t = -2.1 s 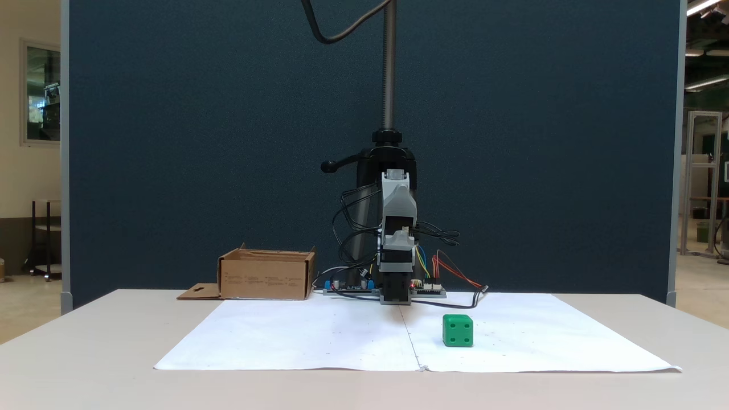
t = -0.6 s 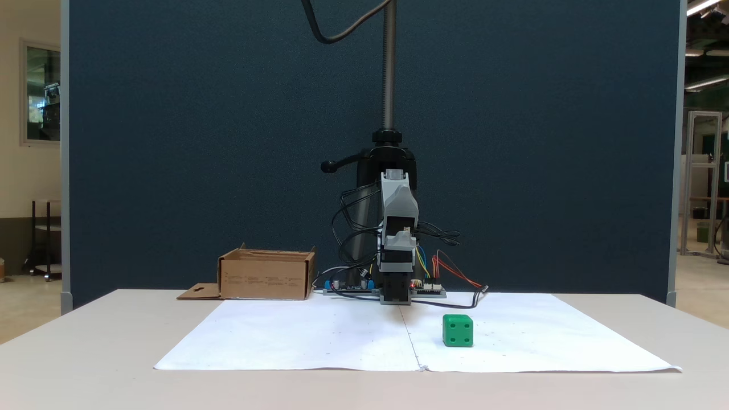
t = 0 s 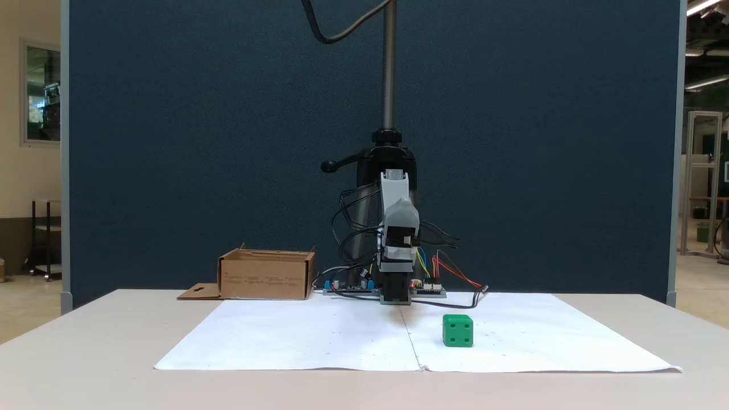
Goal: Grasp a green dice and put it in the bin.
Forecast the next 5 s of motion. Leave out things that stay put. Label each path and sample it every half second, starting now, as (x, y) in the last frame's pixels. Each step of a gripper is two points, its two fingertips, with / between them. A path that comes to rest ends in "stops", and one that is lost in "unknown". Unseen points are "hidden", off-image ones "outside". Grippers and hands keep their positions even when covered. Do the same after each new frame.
gripper: (406, 202)/(407, 239) (412, 219)/(412, 255) (416, 194)/(414, 223) (423, 222)/(420, 230) (429, 220)/(430, 227) (432, 249)/(434, 249) (435, 259)/(438, 258) (451, 263)/(452, 263) (455, 282)/(456, 280) (455, 290)/(455, 285) (457, 305)/(457, 301)

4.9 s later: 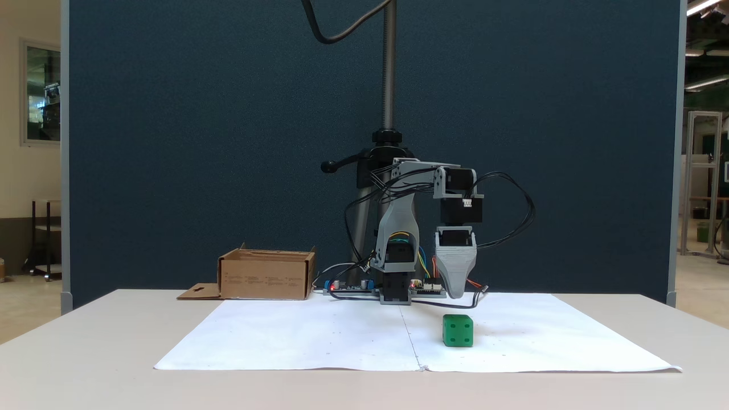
gripper: (457, 303)/(457, 299) (455, 308)/(456, 302) (452, 308)/(456, 302) (453, 309)/(456, 303) (455, 321)/(458, 314) (454, 333)/(457, 324) (454, 344)/(458, 334) (448, 355)/(453, 342) (448, 356)/(452, 345) (450, 355)/(453, 347) (456, 354)/(457, 348)

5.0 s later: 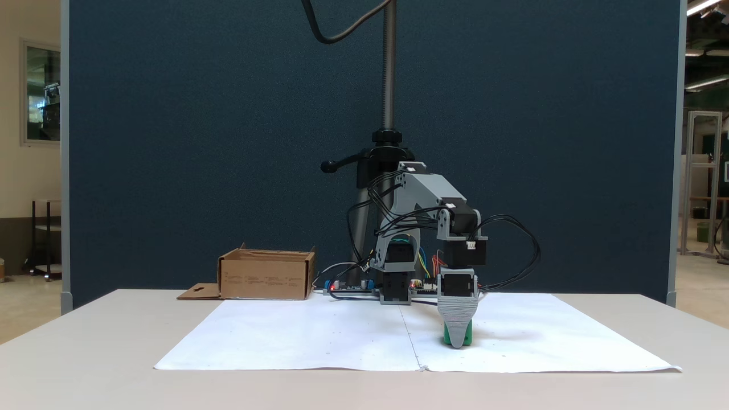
green dice: (458, 330) (429, 299) (376, 238) (304, 203) (268, 210) (264, 228) (268, 236) hidden hidden hidden hidden
gripper: (456, 354)/(457, 348) (440, 340)/(444, 337) (378, 247)/(387, 252) (275, 202)/(290, 211) (238, 216)/(253, 223) (246, 250)/(261, 252) (247, 253)/(267, 255) (245, 253)/(271, 255) (249, 222)/(280, 227) (310, 180)/(334, 199) (385, 228)/(393, 246)

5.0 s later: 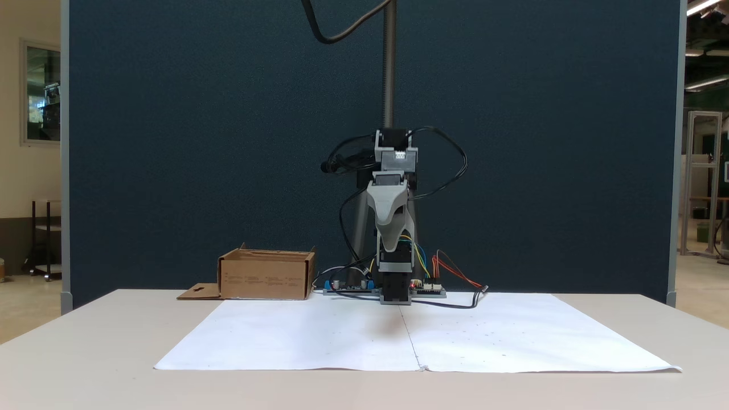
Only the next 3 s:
gripper: (385, 228)/(393, 246) (411, 216)/(413, 246) (413, 198)/(416, 236) (403, 190)/(408, 229) (400, 201)/(405, 239) (399, 181)/(404, 216) (400, 180)/(405, 215)

